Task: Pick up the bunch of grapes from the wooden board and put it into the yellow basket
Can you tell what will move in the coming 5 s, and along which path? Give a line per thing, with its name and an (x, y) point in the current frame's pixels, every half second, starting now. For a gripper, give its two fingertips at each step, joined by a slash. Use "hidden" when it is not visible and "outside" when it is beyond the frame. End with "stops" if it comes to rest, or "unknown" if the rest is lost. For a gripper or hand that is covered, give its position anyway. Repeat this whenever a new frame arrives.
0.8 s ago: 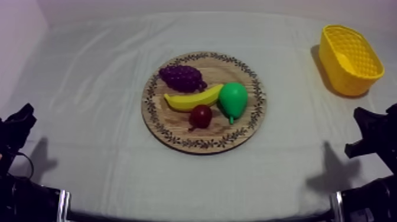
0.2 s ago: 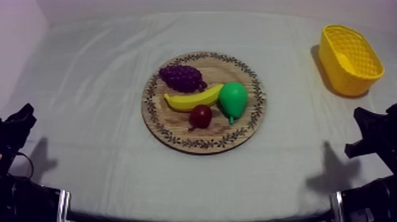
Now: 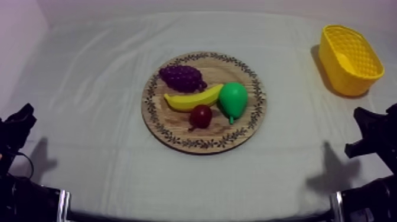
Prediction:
purple bunch of grapes: (182, 79) (182, 79) (182, 79) (182, 79) (182, 79) (182, 79) (182, 79) (182, 79) (182, 79) (182, 80) (191, 67)
robot's right gripper: (364, 116)/(364, 116) (362, 117)/(363, 117) (370, 90)/(370, 90) (369, 8)/(369, 8) outside (270, 8)/(270, 8) (228, 28)/(233, 21) (196, 50)/(217, 22) (186, 78)/(204, 51) (184, 86)/(202, 60) (190, 77)/(203, 59)

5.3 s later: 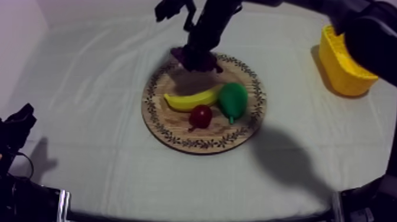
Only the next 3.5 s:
purple bunch of grapes: (195, 60) (256, 4) (334, 5) (339, 50) (341, 68) stops
robot's right gripper: (199, 64)/(213, 46) (257, 4)/outside (332, 9)/(353, 7) (338, 35)/(364, 34) (349, 31)/(379, 32) (372, 31)/(395, 29) (389, 72)/(391, 72) (367, 117)/(367, 117)

